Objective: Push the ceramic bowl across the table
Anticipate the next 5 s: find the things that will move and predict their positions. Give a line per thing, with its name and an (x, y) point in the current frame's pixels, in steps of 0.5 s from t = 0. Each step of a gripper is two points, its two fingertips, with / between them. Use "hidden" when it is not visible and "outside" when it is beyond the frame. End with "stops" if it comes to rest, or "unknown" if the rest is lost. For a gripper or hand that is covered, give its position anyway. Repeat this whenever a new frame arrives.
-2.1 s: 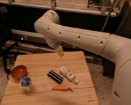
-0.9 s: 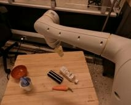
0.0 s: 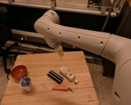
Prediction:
robot's right gripper: (60, 57)/(49, 47) (60, 57)/(49, 47) (42, 51)/(26, 43) (21, 52)/(1, 47) (16, 60)/outside (15, 66)/outside (15, 66)/outside (7, 74)/outside (9, 79)/outside (6, 88)/outside (8, 88)/outside

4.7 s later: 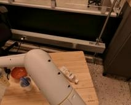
red-brown ceramic bowl: (19, 72) (19, 72) (20, 72) (21, 71) (22, 70) (23, 69) hidden hidden (24, 68) (29, 66) (35, 64)
robot's right gripper: (6, 89)/outside (8, 87)/outside (5, 85)/(0, 83) (10, 83)/(2, 80) (15, 81)/(8, 78) (17, 79)/(9, 76) (12, 77)/(4, 75) (10, 77)/(4, 73) (15, 76)/(10, 72) (20, 74)/(16, 69) (27, 73)/(24, 68)

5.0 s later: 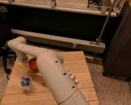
red-brown ceramic bowl: (35, 64) (38, 63) (40, 63) (40, 63) (40, 63) hidden hidden hidden (42, 63) (48, 62) (55, 61)
robot's right gripper: (27, 73)/(24, 68) (33, 74)/(29, 69) (30, 73)/(27, 68) (29, 69)/(25, 65) (31, 67)/(26, 63) (29, 68)/(25, 64) (28, 67)/(24, 63) (27, 67)/(23, 63) (31, 65)/(28, 60) (40, 64)/(38, 59) (47, 64)/(45, 59)

